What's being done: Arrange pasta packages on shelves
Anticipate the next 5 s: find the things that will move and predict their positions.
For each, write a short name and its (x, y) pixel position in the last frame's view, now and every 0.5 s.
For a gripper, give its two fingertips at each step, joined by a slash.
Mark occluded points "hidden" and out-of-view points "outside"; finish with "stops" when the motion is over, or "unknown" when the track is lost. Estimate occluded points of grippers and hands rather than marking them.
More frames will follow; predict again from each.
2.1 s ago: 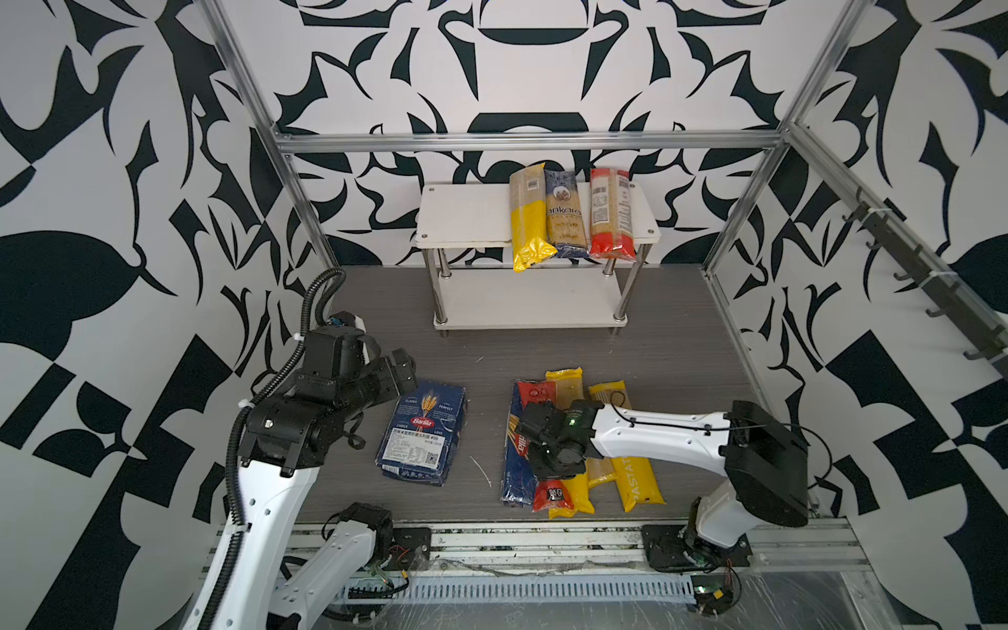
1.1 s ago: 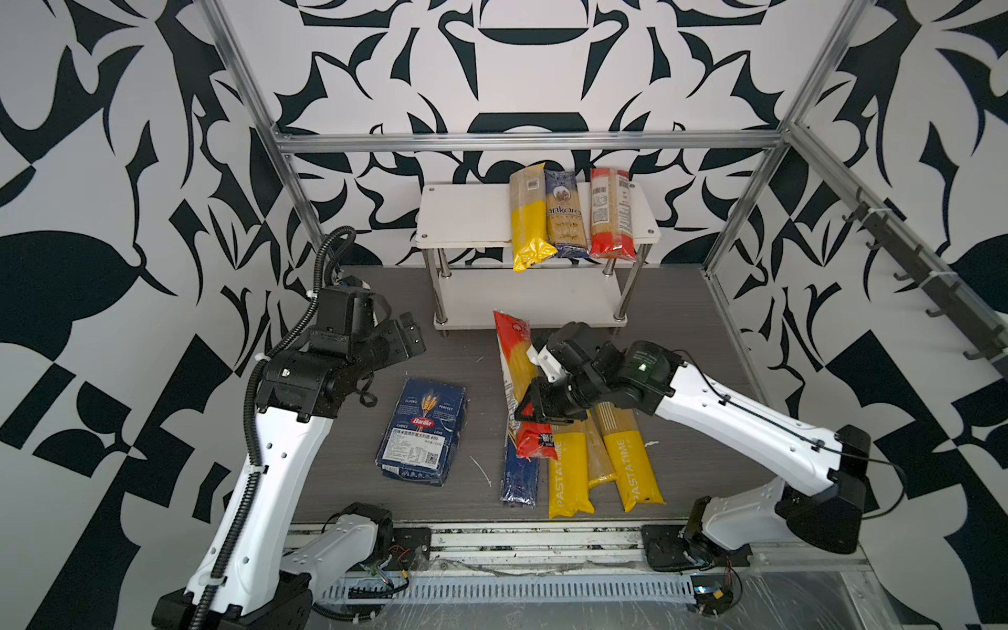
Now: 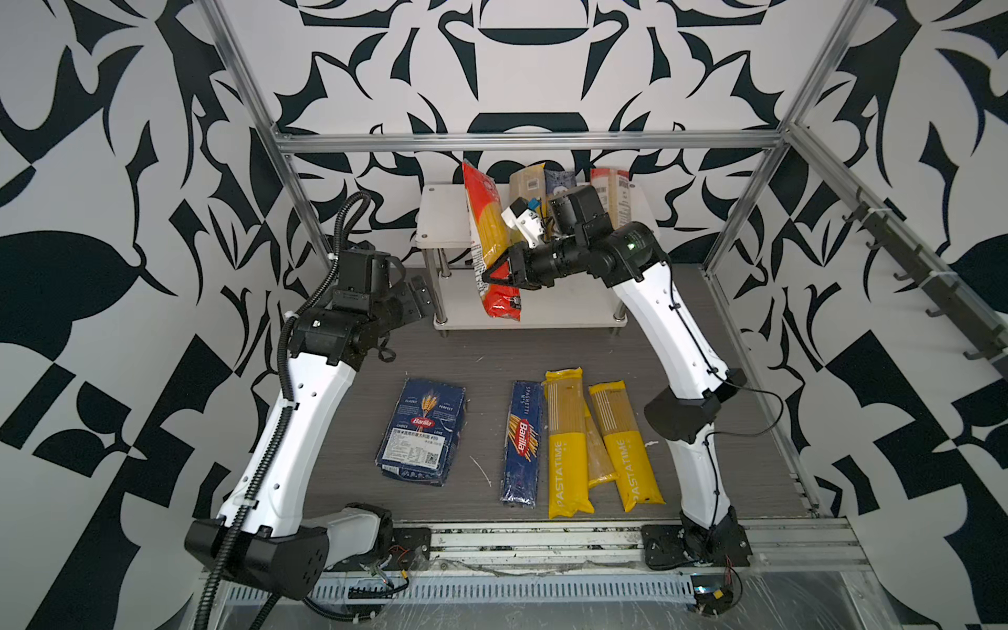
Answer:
red spaghetti bag: (491, 243) (490, 216) (491, 217) (487, 217) (471, 225) stops
robot's left gripper: (382, 309)/(426, 292) (399, 283)/(439, 267) (416, 283)/(454, 267) (425, 289)/(460, 272) (438, 281)/(472, 264) (436, 245)/(469, 227) (435, 230)/(468, 211) (445, 215)/(472, 198) (458, 204)/(477, 188) (446, 199)/(472, 179) (407, 240)/(437, 222)
robot's right gripper: (484, 278)/(492, 279) (478, 246)/(484, 250) (479, 232)/(487, 241) (479, 226)/(487, 236) (479, 214)/(487, 223) (481, 209)/(488, 218) (496, 204)/(504, 211) (504, 227)/(513, 232) (533, 229)/(543, 234) (549, 235)/(561, 240) (554, 251)/(567, 256)

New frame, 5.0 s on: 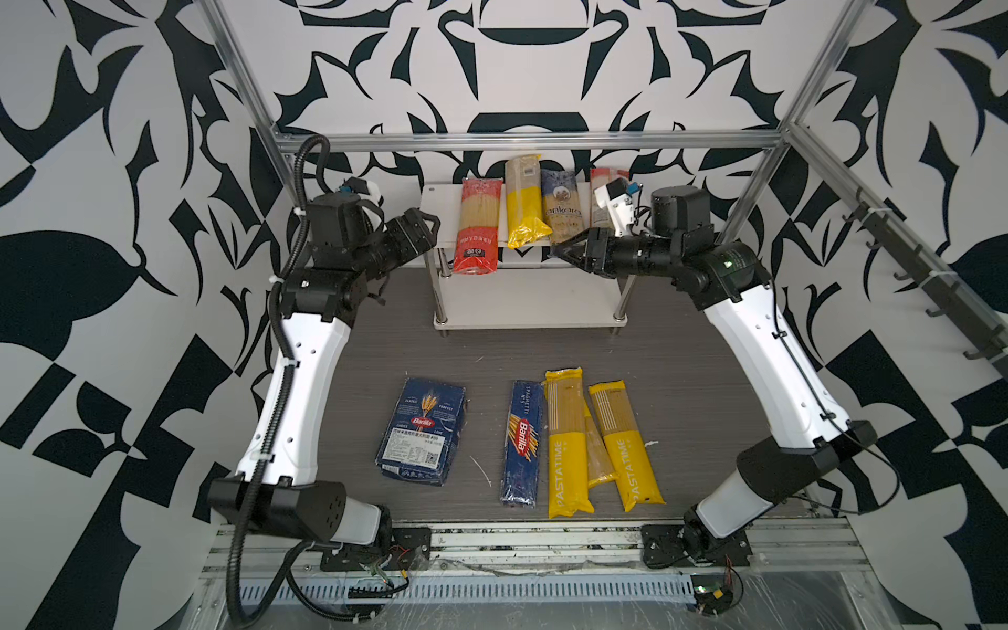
robot's left gripper: (407, 240)/(437, 222) (420, 294)/(446, 278) (439, 293)/(466, 279) (447, 276)/(472, 261) (440, 281)/(474, 264) (420, 335)/(455, 317) (484, 386)/(521, 376) (537, 437)/(578, 438) (549, 451)/(590, 453) (553, 474)/(595, 478) (563, 472)/(597, 472)
robot's right gripper: (554, 251)/(567, 256) (555, 273)/(567, 278) (564, 282)/(576, 287) (569, 284)/(582, 289) (573, 290)/(590, 294) (584, 313)/(610, 319) (603, 337)/(640, 345) (633, 356)/(674, 363) (637, 366)/(678, 373) (634, 366)/(675, 372) (633, 356)/(674, 362)

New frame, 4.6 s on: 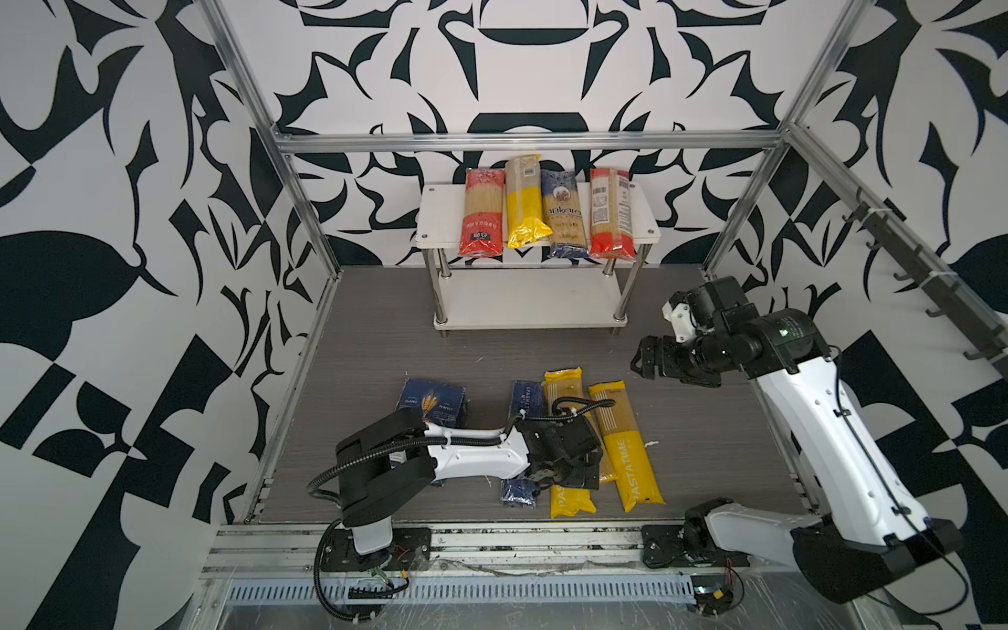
yellow Pastatime spaghetti bag: (569, 443) (559, 438) (549, 433) (532, 417) (516, 392) (481, 382) (453, 371) (437, 349) (428, 316) (425, 254) (426, 213)
narrow blue Barilla spaghetti pack: (523, 443) (519, 442) (514, 441) (501, 439) stops
robot's left gripper: (555, 474)/(596, 477) (562, 472)/(596, 473) (559, 469)/(575, 469) (521, 443)/(533, 445) (504, 422)/(515, 425) (464, 417)/(477, 419) (443, 406)/(456, 408) (422, 394)/(436, 395) (416, 355)/(431, 356) (416, 293)/(430, 294) (418, 250)/(430, 250)
robot's right gripper: (633, 365)/(674, 372) (633, 354)/(675, 360) (631, 341)/(671, 346) (621, 327)/(659, 334) (607, 307)/(641, 317) (593, 287)/(624, 298) (547, 294)/(575, 304) (537, 287)/(564, 297) (537, 287)/(563, 296) (551, 284)/(575, 293) (567, 273)/(591, 285)

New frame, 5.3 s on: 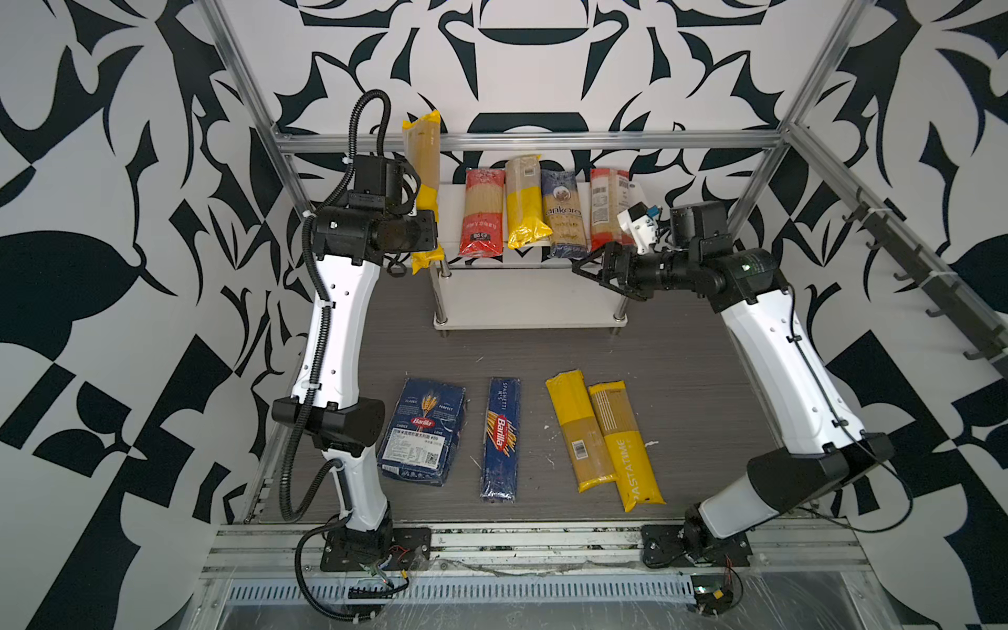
yellow Pastatime spaghetti bag: (424, 194) (430, 197) (441, 217) stops
narrow blue Barilla spaghetti pack: (501, 439) (501, 439) (501, 439) (501, 439) (501, 439) (501, 439) (501, 439) (501, 439) (504, 437) (513, 432) (537, 406)
robot's left gripper: (420, 232)/(432, 232) (424, 234)/(435, 233) (420, 211)/(447, 208) (400, 224)/(442, 220) (376, 320)/(423, 312) (368, 401)/(413, 384) (360, 402)/(406, 382) (350, 384)/(398, 365) (352, 377)/(400, 360) (356, 367)/(403, 350) (364, 348)/(409, 332)
robot's right gripper: (575, 268)/(599, 281) (573, 265)/(598, 280) (577, 265)/(603, 280) (588, 273)/(615, 288) (560, 335)/(594, 341) (507, 385)/(545, 386) (498, 446)/(539, 436) (481, 483)/(521, 469) (494, 479)/(513, 474) (509, 468)/(525, 466) (532, 441)/(546, 441)

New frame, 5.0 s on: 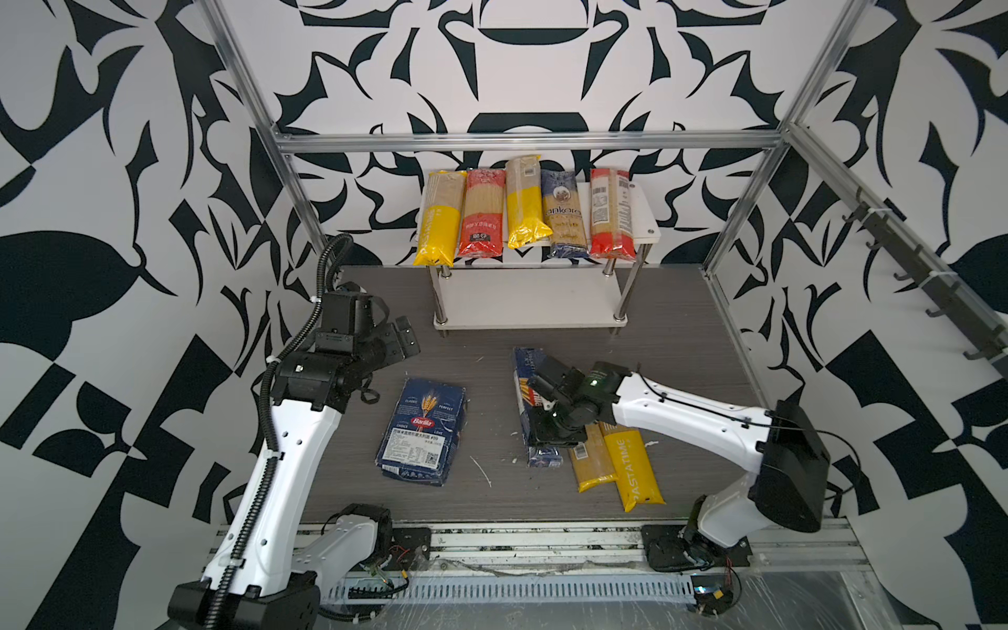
narrow blue Barilla spaghetti pack: (537, 406) (581, 356) (585, 330) (587, 306) (586, 294) stops
robot's left gripper: (364, 348)/(409, 332) (368, 333)/(412, 316) (360, 319)/(405, 301) (346, 298)/(391, 279) (348, 298)/(391, 279) (346, 299)/(389, 280) (346, 328)/(389, 307) (351, 386)/(390, 360) (365, 429)/(400, 397) (365, 441)/(397, 406) (371, 452)/(401, 418)
robot's right gripper: (532, 441)/(546, 441) (573, 389)/(587, 391) (583, 357)/(596, 357) (583, 336)/(595, 337) (583, 320)/(594, 321) (581, 318)/(604, 319) (592, 331)/(618, 333) (582, 363)/(618, 365) (521, 393)/(553, 398) (494, 406)/(524, 412) (488, 405)/(519, 409)

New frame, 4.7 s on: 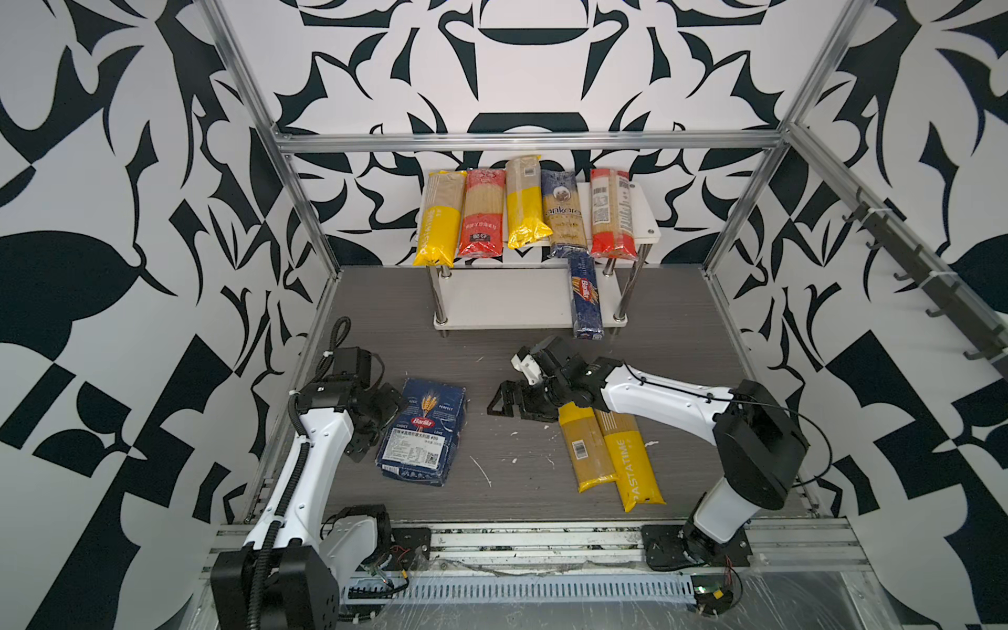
wide blue Barilla pasta bag: (422, 430) (425, 429) (434, 425) (439, 422) (442, 422) (446, 421) (458, 413) (473, 405) stops
robot's left gripper: (366, 444)/(399, 409) (374, 451)/(403, 418) (388, 440)/(416, 409) (408, 417)/(436, 388) (391, 424)/(425, 395) (400, 442)/(429, 415) (418, 436)/(445, 411) (436, 419)/(458, 394) (436, 419)/(459, 395) stops
robot's right gripper: (491, 410)/(522, 415) (488, 405)/(519, 408) (490, 409)/(521, 412) (498, 403)/(528, 408) (500, 410)/(531, 415) (500, 410)/(531, 414) (499, 413)/(531, 418) (495, 420)/(523, 429) (481, 427)/(507, 435) (474, 426)/(500, 434) (473, 424)/(497, 432)

